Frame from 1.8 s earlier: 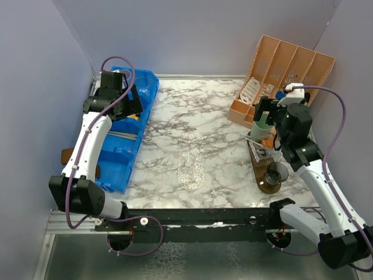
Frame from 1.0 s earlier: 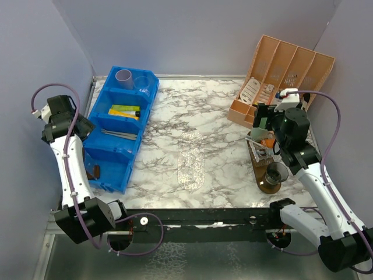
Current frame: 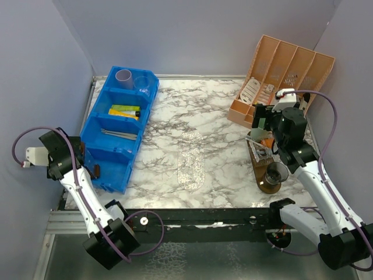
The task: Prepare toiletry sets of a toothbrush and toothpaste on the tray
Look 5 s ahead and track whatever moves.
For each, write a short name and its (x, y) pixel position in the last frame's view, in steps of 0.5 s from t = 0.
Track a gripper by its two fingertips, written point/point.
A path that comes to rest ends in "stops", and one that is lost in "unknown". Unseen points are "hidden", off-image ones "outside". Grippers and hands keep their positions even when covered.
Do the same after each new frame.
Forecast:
clear holder with brown wooden ends: (83, 163) (86, 163) (87, 162) (78, 155) (66, 137) (82, 100) (145, 100) (197, 110) (204, 129) (202, 144) (201, 151)
robot's left gripper: (73, 165)/(74, 142) (80, 162)/(76, 146) (78, 152)/(75, 146) (68, 142)/(66, 137) (57, 115)/(55, 111) (83, 82)/(82, 78) (174, 87)/(177, 86) (204, 126)/(206, 129) (207, 150)/(207, 154) (202, 170)/(202, 174) (201, 175)/(200, 179)
robot's right gripper: (255, 112)/(279, 111) (254, 112)/(278, 111) (253, 112)/(277, 111) (251, 113)/(275, 111) (249, 113)/(273, 110) (247, 112)/(270, 109) (238, 99)/(259, 95) (215, 98)/(229, 92) (214, 131)/(216, 112) (213, 141)/(212, 130) (203, 151)/(202, 143)

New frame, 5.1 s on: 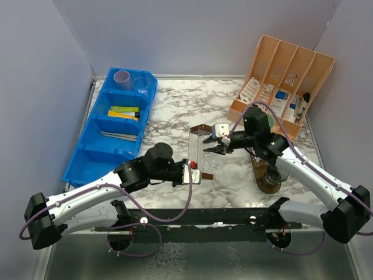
clear holder with brown wooden ends: (200, 152) (207, 155) (216, 166) (215, 158) (214, 155) stops
robot's left gripper: (200, 175)/(200, 179) (201, 163)/(202, 180) (181, 143)/(192, 164) (168, 143)/(183, 161) (162, 144)/(178, 161) (161, 144)/(177, 161) (162, 147)/(179, 162) (161, 146)/(179, 160) (153, 113)/(176, 120) (113, 82)/(132, 74) (110, 77)/(121, 69)
robot's right gripper: (202, 150)/(202, 144) (207, 150)/(207, 149) (215, 161)/(215, 159) (215, 150)/(215, 148) (213, 149)/(213, 148) (213, 151)/(212, 146) (221, 121)/(230, 112) (250, 104)/(268, 104) (244, 100)/(262, 99) (246, 102)/(266, 101) (256, 102)/(277, 103)

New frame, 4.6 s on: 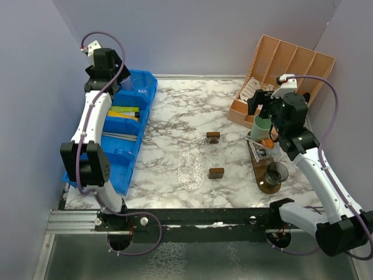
purple cup: (122, 80) (124, 80) (125, 80) (126, 80) (146, 96) (166, 113) (183, 128) (190, 132) stops
robot's left gripper: (108, 80)/(123, 70) (112, 76)/(121, 68) (114, 86)/(122, 79) (116, 83)/(118, 81) (108, 67)/(109, 66) (157, 99)/(158, 99) (175, 122)/(177, 122) (183, 125)/(185, 125) (184, 124)/(185, 124) (175, 123)/(185, 125) (136, 85)/(149, 81)
robot's right gripper: (249, 100)/(270, 99) (257, 102)/(278, 103) (258, 106)/(279, 107) (257, 107)/(278, 108) (255, 108)/(276, 108) (249, 107)/(271, 106) (249, 106)/(273, 106) (254, 104)/(279, 105) (256, 104)/(281, 105) (255, 106)/(280, 106) (258, 106)/(283, 107)

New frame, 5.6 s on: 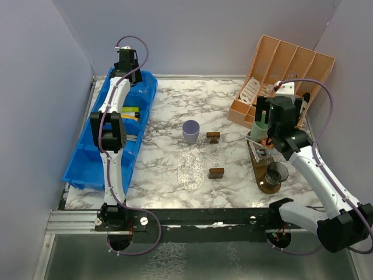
clear cup: (140, 86) (140, 86) (137, 76) (141, 91) (155, 118) (171, 139) (187, 161) (190, 166) stops
robot's left gripper: (125, 81)/(135, 79) (130, 87)/(135, 86) (128, 74)/(129, 74) (118, 72)/(119, 72) (157, 138)/(158, 138) (180, 156)/(181, 156) (183, 159)/(184, 159) (169, 141)/(185, 146) (126, 105)/(136, 101) (125, 104)/(129, 100) (128, 116)/(132, 110)
robot's right gripper: (263, 109)/(288, 111) (260, 108)/(285, 110) (262, 106)/(287, 108) (255, 100)/(280, 99) (244, 104)/(268, 100) (250, 106)/(275, 103) (256, 111)/(281, 111) (257, 115)/(283, 115) (254, 117)/(278, 116) (249, 118)/(273, 117) (249, 114)/(273, 111)

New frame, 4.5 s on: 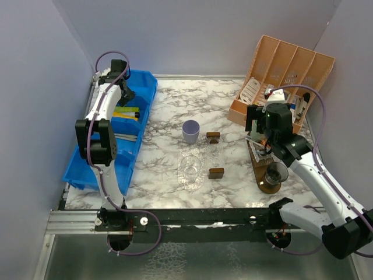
white toothpaste tube with black cap: (125, 114) (125, 114) (125, 114) (125, 114) (125, 114) (124, 113) (121, 111) hidden hidden (171, 74) (197, 123)
robot's left gripper: (125, 104)/(129, 100) (128, 116)/(132, 110) (128, 116)/(131, 112) (128, 119)/(131, 112) (128, 119)/(131, 112) (129, 116)/(130, 115) (127, 114)/(127, 112) (121, 106)/(122, 105) (126, 92)/(127, 91) (170, 89)/(171, 89) (190, 139)/(191, 140)
robot's right gripper: (249, 118)/(274, 117) (249, 114)/(273, 111) (251, 113)/(275, 110) (251, 115)/(275, 111) (251, 116)/(275, 113) (251, 117)/(276, 113) (251, 119)/(275, 115) (251, 119)/(275, 115) (246, 117)/(270, 113) (228, 106)/(248, 99) (214, 125)/(226, 118)

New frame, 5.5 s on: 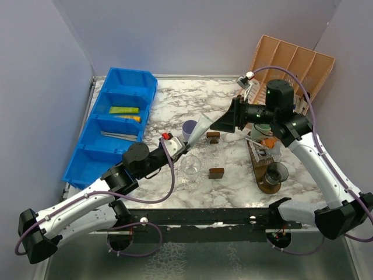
white toothpaste tube with black cap: (199, 131) (197, 131) (209, 121) (218, 121) (219, 130) (217, 133) (215, 136) stops
robot's left gripper: (189, 143)/(190, 145) (188, 145)/(189, 146) (166, 131)/(181, 147) (135, 127)/(158, 136) (133, 127)/(157, 135) (133, 128)/(157, 135) (133, 128)/(157, 135) (134, 128)/(158, 135) (134, 128)/(158, 135) (134, 128)/(158, 136) (137, 123)/(161, 127)
robot's right gripper: (211, 127)/(215, 123) (203, 126)/(203, 126) (216, 114)/(217, 113) (222, 118)/(222, 117) (221, 126)/(221, 126) (218, 129)/(219, 128) (216, 132)/(217, 131) (216, 136)/(216, 136) (215, 136)/(216, 135) (215, 136)/(218, 132) (216, 119)/(226, 114)

